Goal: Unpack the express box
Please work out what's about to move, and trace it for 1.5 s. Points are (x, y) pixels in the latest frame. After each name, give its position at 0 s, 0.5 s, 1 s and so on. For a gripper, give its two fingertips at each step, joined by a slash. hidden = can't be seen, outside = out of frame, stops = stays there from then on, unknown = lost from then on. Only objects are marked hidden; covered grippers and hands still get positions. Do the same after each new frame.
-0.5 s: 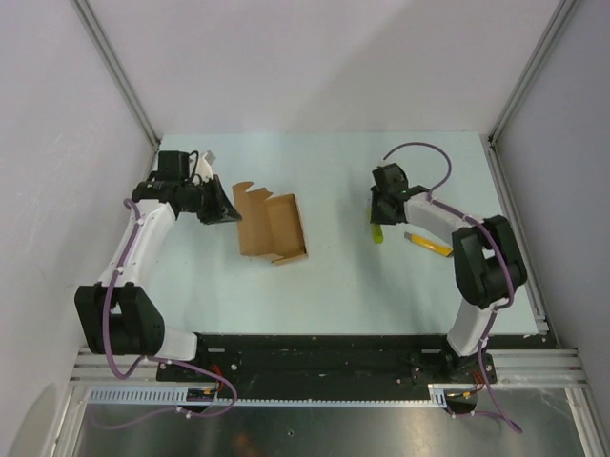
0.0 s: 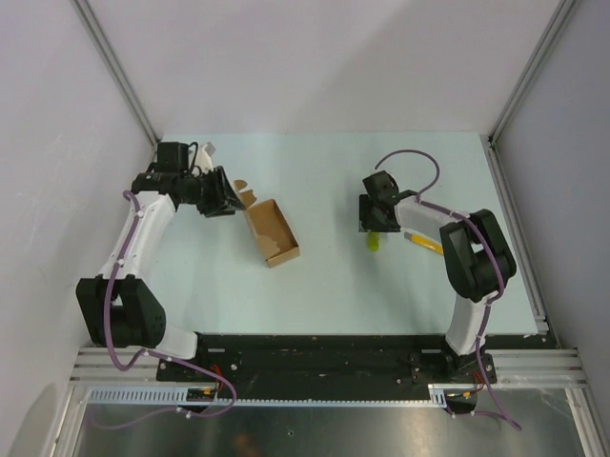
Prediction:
robot's left gripper: (235, 211)/(244, 207) (224, 202)/(249, 193) (184, 203)/(217, 196) (171, 199)/(205, 191)
robot's right gripper: (366, 229)/(385, 229) (366, 206)/(396, 210) (403, 194)/(436, 206) (477, 191)/(511, 215)

